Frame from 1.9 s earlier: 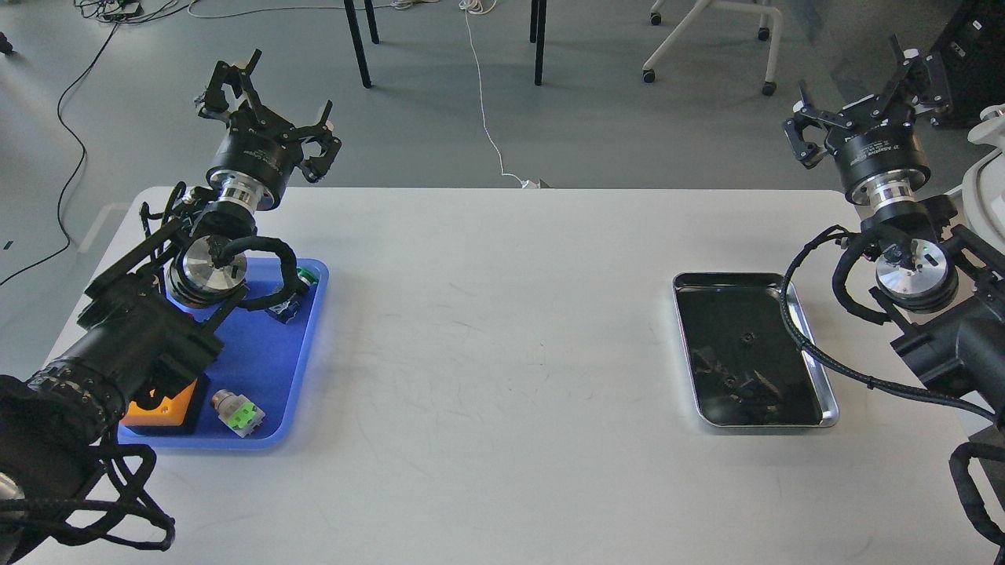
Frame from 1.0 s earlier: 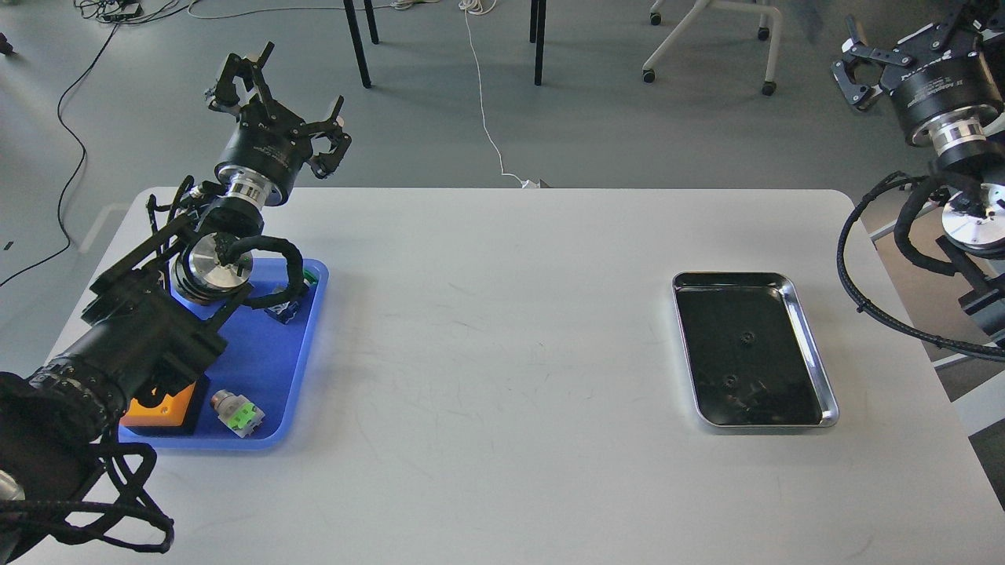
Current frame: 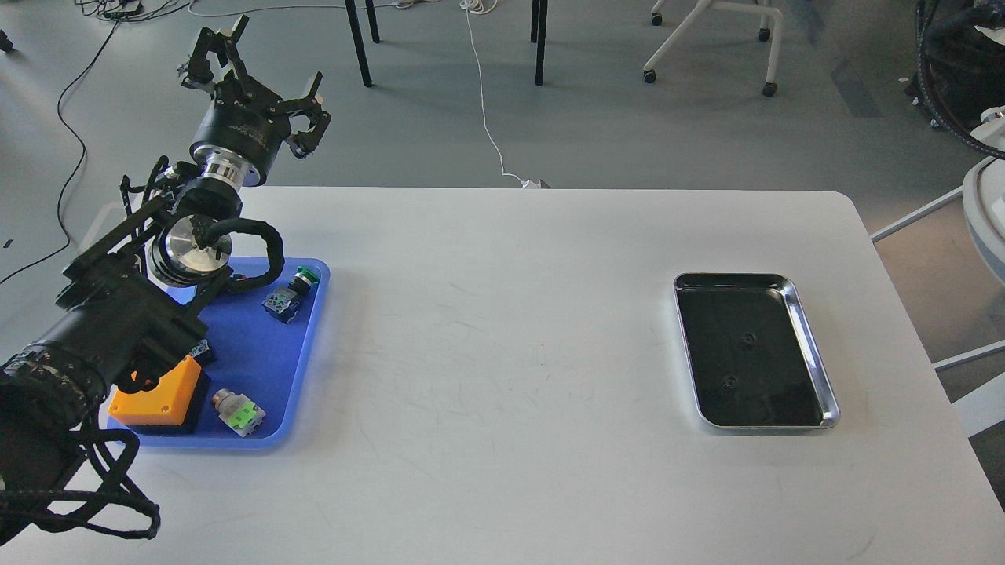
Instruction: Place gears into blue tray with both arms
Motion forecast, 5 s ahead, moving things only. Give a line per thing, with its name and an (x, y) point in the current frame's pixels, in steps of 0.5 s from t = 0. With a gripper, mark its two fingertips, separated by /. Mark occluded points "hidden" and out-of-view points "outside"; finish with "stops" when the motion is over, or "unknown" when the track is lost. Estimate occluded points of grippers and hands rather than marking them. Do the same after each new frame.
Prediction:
small black gear: (748, 337) (748, 337) (748, 337) (748, 337) (748, 337) (748, 337) (748, 337) (744, 325) (736, 291) (662, 278) (587, 321)
robot's left gripper: (243, 22)/(313, 70) (243, 29)/(313, 76) (247, 34)/(315, 81) (247, 49)/(314, 95) (256, 48)/(322, 94) (253, 41)/(320, 88) (250, 42)/(317, 89) (250, 44)/(317, 91) (244, 43)/(311, 90) (235, 39)/(303, 87) (224, 39)/(292, 87)
robot's right gripper: outside (587, 109)/(646, 106) (689, 252)/(733, 229) (738, 310)/(772, 291) (761, 339)/(793, 323) (732, 342)/(761, 328) (739, 346)/(767, 333) (742, 344)/(756, 336) (752, 320)/(762, 316) (612, 266)/(621, 261) (487, 340)/(496, 334)

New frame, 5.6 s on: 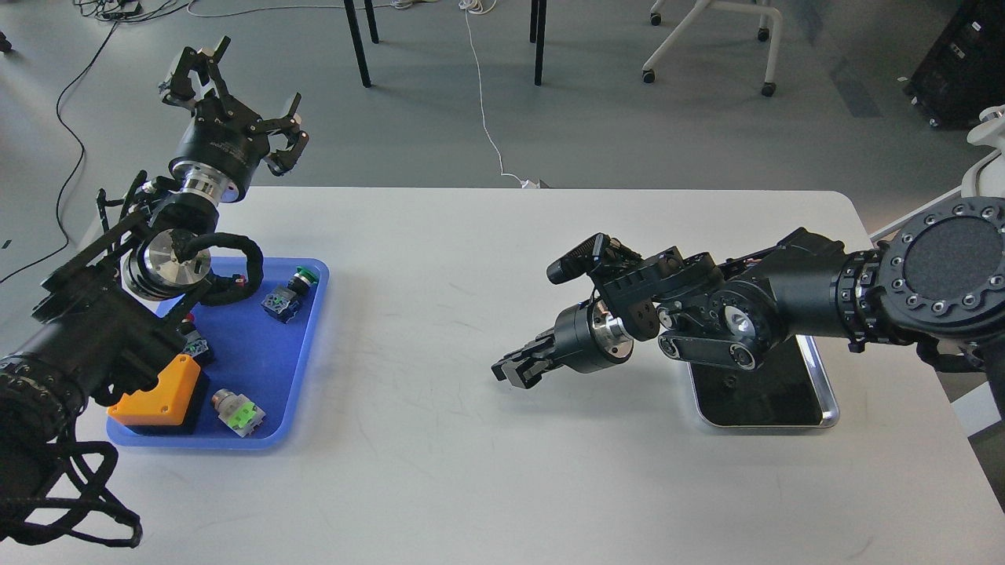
robot's left gripper: (224, 43)/(291, 91) (224, 43)/(292, 91) (222, 42)/(289, 90) (228, 27)/(292, 83) (367, 39)/(391, 108) (524, 151)/(498, 188) (563, 275)/(522, 255) (556, 371)/(531, 327) (538, 374)/(522, 344) (531, 384)/(516, 358) (534, 379)/(526, 365)
robot's right gripper: (501, 374)/(510, 367) (510, 374)/(524, 364) (486, 369)/(526, 342) (504, 128)/(543, 143) outside/(759, 28) outside/(844, 39) (947, 118)/(863, 158) (955, 127)/(869, 164) (930, 136)/(848, 173) stops

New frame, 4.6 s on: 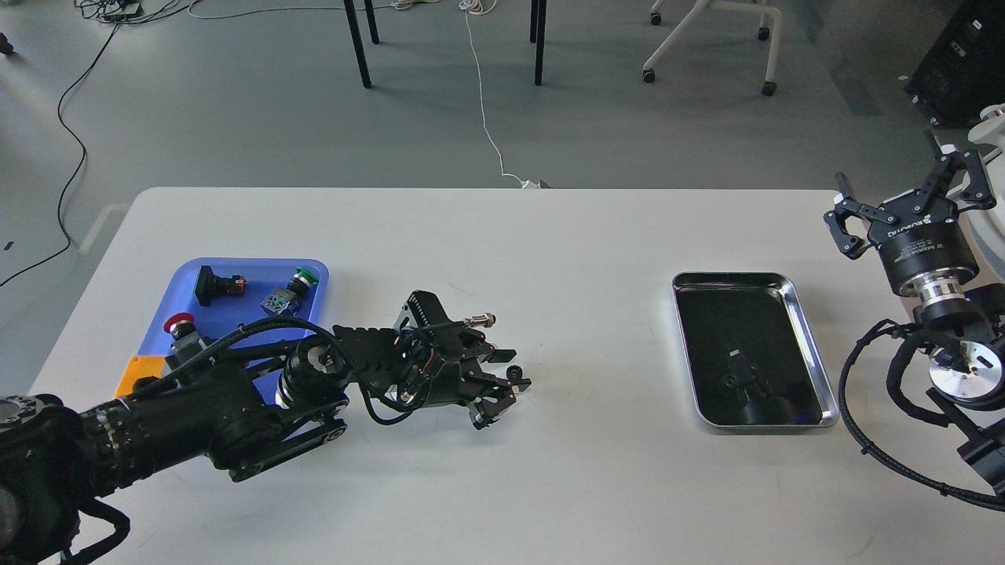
small black gear: (515, 374) (515, 374) (438, 352) (333, 323) (243, 310) (241, 320) (239, 327) stops
robot's left gripper: (530, 383)/(516, 358) (530, 377)/(523, 365) (518, 342)/(512, 332) (330, 261)/(321, 253) (248, 309)/(237, 304) (259, 327)/(227, 311) (264, 243)/(215, 235) outside/(186, 43) outside/(265, 16) outside/(269, 42) outside/(273, 38)
robot's right gripper: (928, 133)/(846, 171) (927, 131)/(845, 170) (932, 127)/(849, 166) (938, 117)/(854, 156) (950, 102)/(863, 143) (952, 103)/(865, 145) (955, 103)/(868, 145) outside/(928, 112) outside/(906, 18) (637, 88)/(672, 119) (660, 296)/(703, 272)

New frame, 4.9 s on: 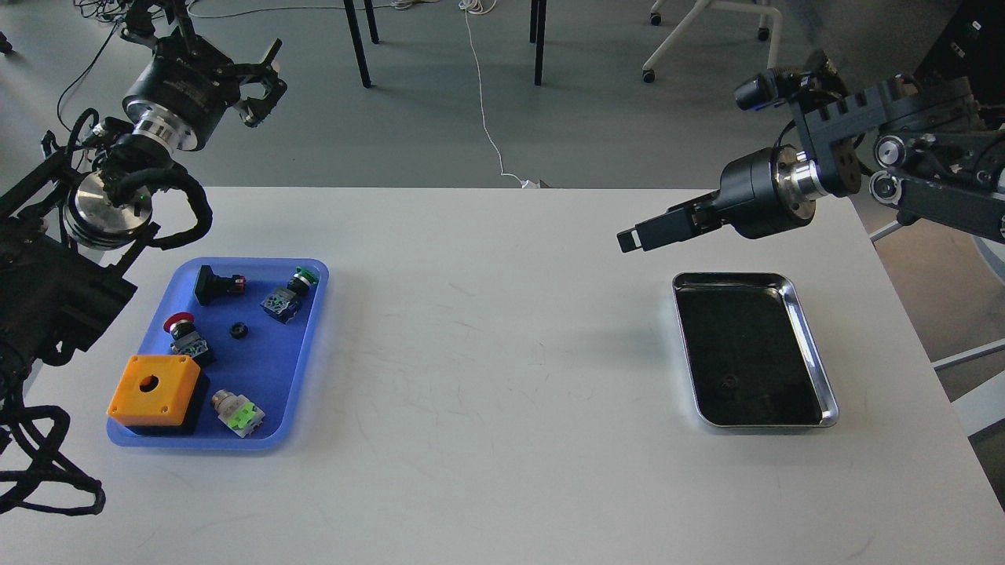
small black gear: (730, 380) hidden (730, 380) hidden hidden hidden (700, 330) (578, 330) (479, 380) (460, 393) (446, 396)
robot's left gripper: outside/(273, 35) outside/(274, 48) (203, 6)/(275, 62) (200, 5)/(273, 61) (192, 2)/(265, 58) outside/(254, 54) outside/(247, 51) outside/(244, 52) (173, 2)/(247, 61) stops
robot's right gripper: (633, 258)/(678, 238) (705, 377)/(739, 353) (729, 396)/(757, 376) (708, 398)/(728, 382) (709, 396)/(726, 383) (719, 397)/(729, 389) (711, 350)/(720, 342) (577, 332)/(585, 323) (481, 381)/(489, 372) (456, 397)/(465, 389) (447, 405)/(461, 392)

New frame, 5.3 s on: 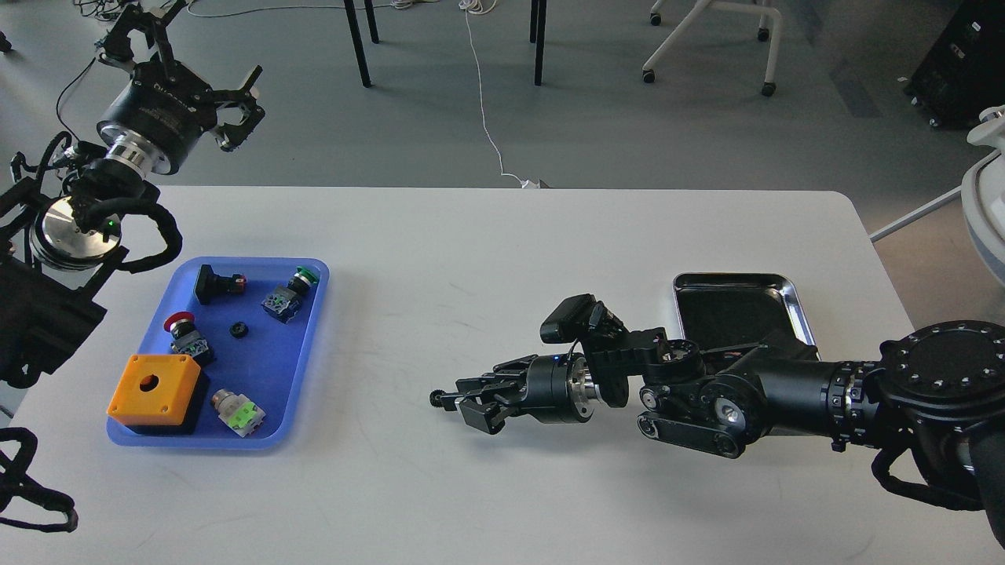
small black gear: (438, 397) (439, 395) (440, 394) (440, 394) (440, 394) (440, 394) (440, 394) (440, 393) (441, 389) (344, 316) (269, 333)
robot's left gripper: (177, 4)/(251, 62) outside/(234, 57) outside/(272, 55) (393, 170)/(373, 214) (489, 327)/(448, 300) (486, 403)/(455, 355) (464, 391)/(447, 366) (455, 399)/(441, 380) (451, 394)/(444, 384) (359, 303)/(350, 295) (266, 341)/(256, 333)
robot's right gripper: (443, 413)/(471, 385) (483, 244)/(522, 237) (700, 96)/(712, 140) (867, 99)/(813, 156) (954, 125)/(868, 162) (949, 139)/(864, 175) stops

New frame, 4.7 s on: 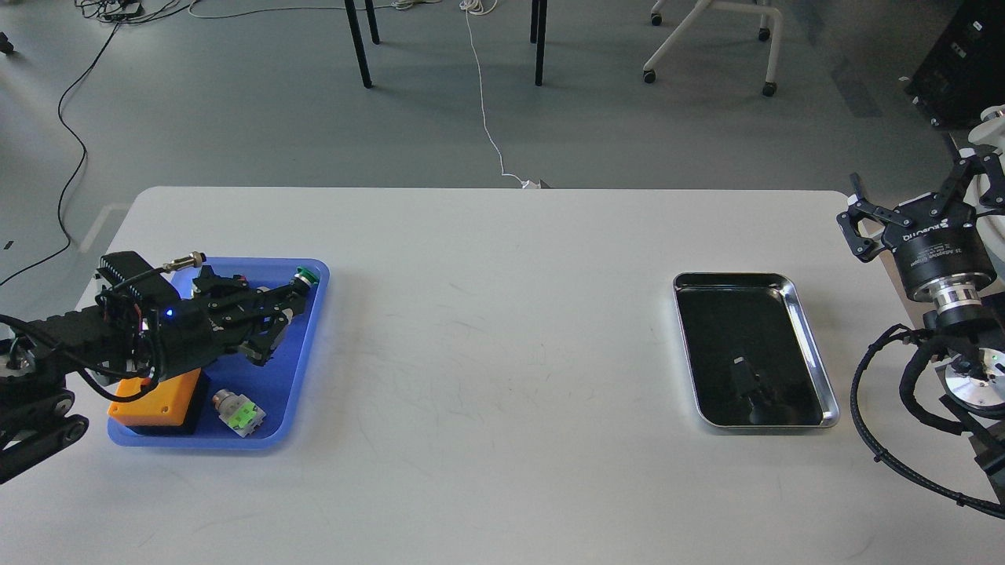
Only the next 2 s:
small black gear: (298, 293) (256, 350) stops
robot's left gripper: (310, 300)/(300, 292) (266, 352)/(251, 340) (284, 344)/(240, 314) (222, 73)/(195, 110) outside/(235, 27)
robot's right gripper: (948, 136)/(862, 172) (947, 134)/(861, 170) (945, 136)/(860, 172) (973, 110)/(883, 148) (999, 19)/(897, 64)

